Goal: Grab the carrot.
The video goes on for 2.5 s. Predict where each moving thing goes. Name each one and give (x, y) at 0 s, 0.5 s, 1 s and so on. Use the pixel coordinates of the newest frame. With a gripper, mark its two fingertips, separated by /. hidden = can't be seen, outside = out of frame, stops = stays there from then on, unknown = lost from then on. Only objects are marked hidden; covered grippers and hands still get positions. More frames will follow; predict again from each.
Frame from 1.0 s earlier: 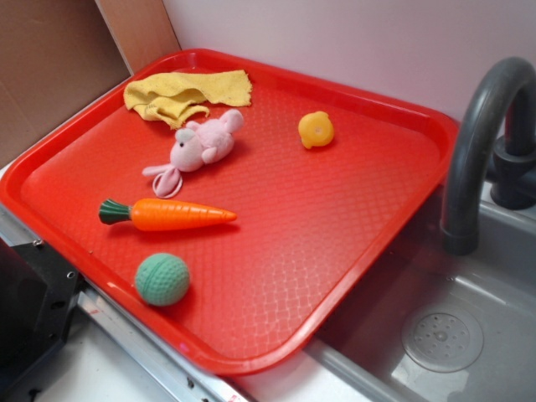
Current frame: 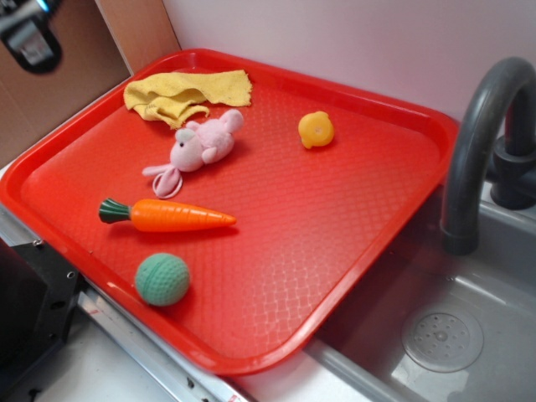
black robot gripper: (42, 65)/(60, 0) (97, 137)/(116, 71) (134, 188)/(150, 120) (150, 230)/(164, 164) (157, 256)/(170, 191) (161, 244)/(170, 203)

